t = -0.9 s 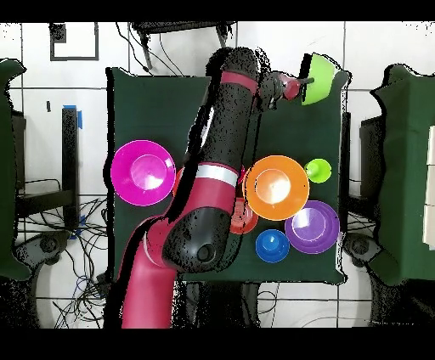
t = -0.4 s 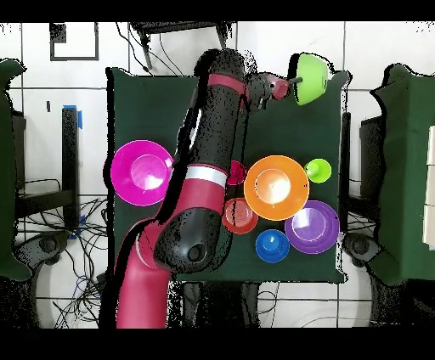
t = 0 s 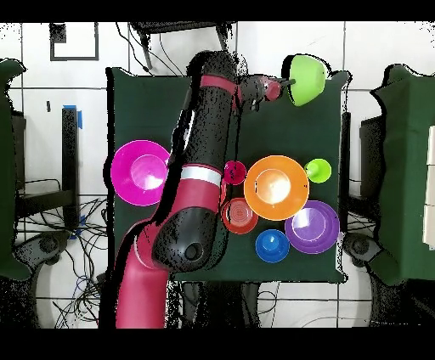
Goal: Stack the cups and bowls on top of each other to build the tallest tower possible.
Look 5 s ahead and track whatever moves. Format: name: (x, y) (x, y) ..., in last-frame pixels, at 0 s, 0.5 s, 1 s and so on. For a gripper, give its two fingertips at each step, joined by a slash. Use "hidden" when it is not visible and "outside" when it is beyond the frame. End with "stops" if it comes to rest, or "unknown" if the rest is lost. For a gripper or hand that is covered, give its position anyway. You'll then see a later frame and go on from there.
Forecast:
light green bowl: (307, 80) (300, 81) (292, 82) (283, 84) stops
gripper: (292, 80)/(292, 80) (284, 84)/(284, 84) (269, 85)/(269, 85) (248, 84)/(248, 84) (242, 87)/(242, 87) (237, 94)/(237, 94) (250, 91)/(250, 91) (273, 86)/(273, 86) (290, 92)/(290, 92) (298, 94)/(298, 94) (306, 95)/(306, 95)

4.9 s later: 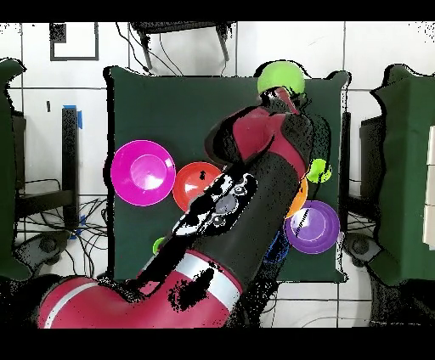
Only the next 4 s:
gripper: (304, 95)/(304, 95) (313, 91)/(313, 91) (306, 88)/(306, 88) (302, 87)/(302, 87) (303, 86)/(303, 86) (303, 86)/(303, 86) (304, 86)/(304, 86) (314, 83)/(314, 83) (319, 89)/(319, 89)

